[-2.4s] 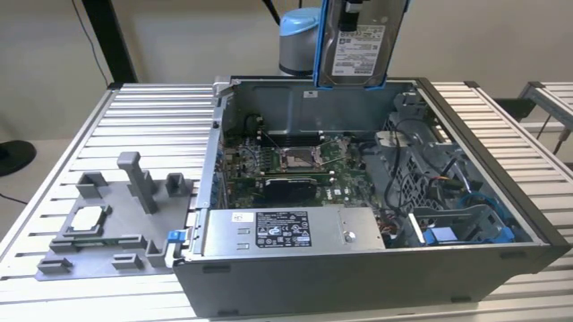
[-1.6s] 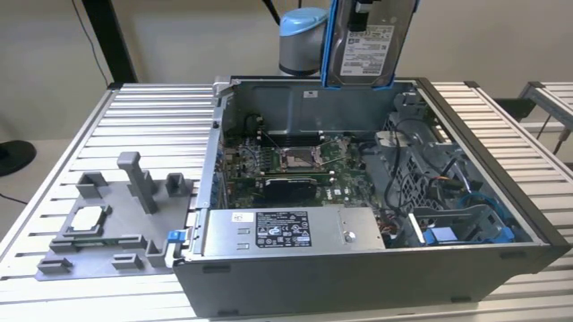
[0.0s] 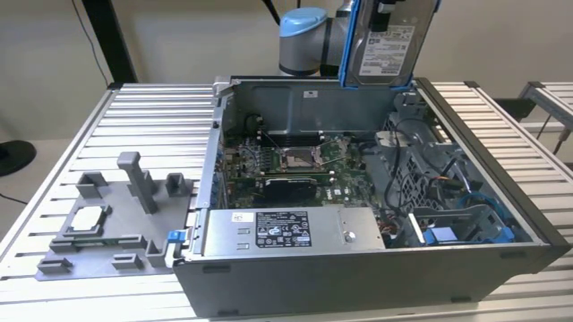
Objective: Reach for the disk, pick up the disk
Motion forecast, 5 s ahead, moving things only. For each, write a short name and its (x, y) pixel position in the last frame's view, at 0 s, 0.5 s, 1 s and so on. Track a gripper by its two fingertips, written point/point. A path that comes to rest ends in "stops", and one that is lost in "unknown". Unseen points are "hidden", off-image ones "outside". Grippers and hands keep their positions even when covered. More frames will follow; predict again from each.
hard disk in blue caddy: (389, 33) (401, 33) (413, 32) (423, 32) (423, 32) (424, 32) (425, 33) (427, 34) (429, 35) (432, 38) (436, 41)
black robot gripper: (379, 30)/(375, 23) (391, 30)/(387, 23) (403, 30)/(398, 23) (413, 31)/(407, 24) (413, 31)/(408, 24) (414, 31)/(408, 24) (415, 32)/(410, 25) (416, 33)/(411, 26) (418, 35)/(413, 27) (422, 38)/(416, 30) (425, 41)/(419, 33)

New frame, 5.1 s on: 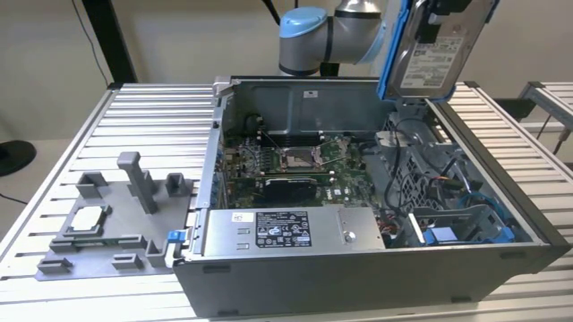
hard disk in blue caddy: (437, 41) (442, 45) (447, 49) (452, 53) (457, 57) (461, 61) (465, 64) (469, 67) (472, 70) (475, 72) (480, 77)
black robot gripper: (426, 42)/(420, 34) (431, 47)/(424, 38) (435, 51)/(429, 43) (440, 55)/(433, 47) (444, 59)/(437, 51) (448, 63)/(441, 55) (453, 68)/(446, 59) (457, 72)/(450, 63) (460, 75)/(453, 66) (464, 78)/(456, 69) (469, 84)/(461, 75)

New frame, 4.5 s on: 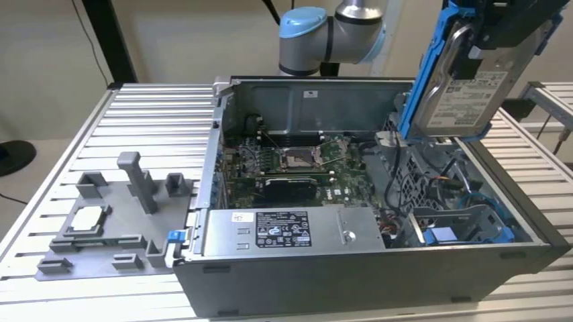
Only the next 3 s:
hard disk in blue caddy: (475, 72) (480, 77) (485, 83) (490, 89) (495, 94) (500, 100) (503, 104)
black robot gripper: (464, 78)/(456, 69) (469, 84)/(461, 75) (475, 90)/(467, 81) (482, 97)/(473, 87) (488, 103)/(479, 93) (494, 110)/(484, 99) (498, 114)/(488, 103)

